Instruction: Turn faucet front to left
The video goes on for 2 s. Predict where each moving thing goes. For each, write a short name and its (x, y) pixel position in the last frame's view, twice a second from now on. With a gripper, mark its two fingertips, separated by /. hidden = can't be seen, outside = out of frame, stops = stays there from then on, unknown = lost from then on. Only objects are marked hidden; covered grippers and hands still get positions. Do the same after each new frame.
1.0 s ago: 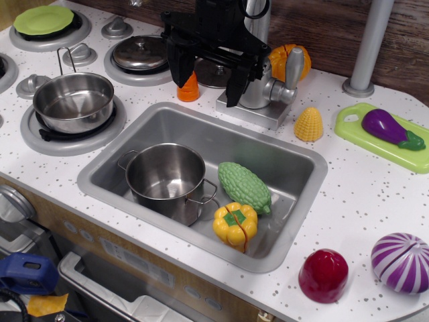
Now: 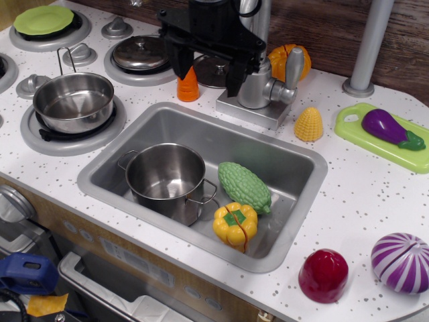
silver faucet spout: (249, 30) (249, 30) (249, 30) (239, 27) (223, 21)
black robot gripper: (182, 79)/(231, 97) (198, 65)/(246, 84) (208, 62)/(253, 80) (202, 56)/(225, 63) (172, 40)/(192, 48)

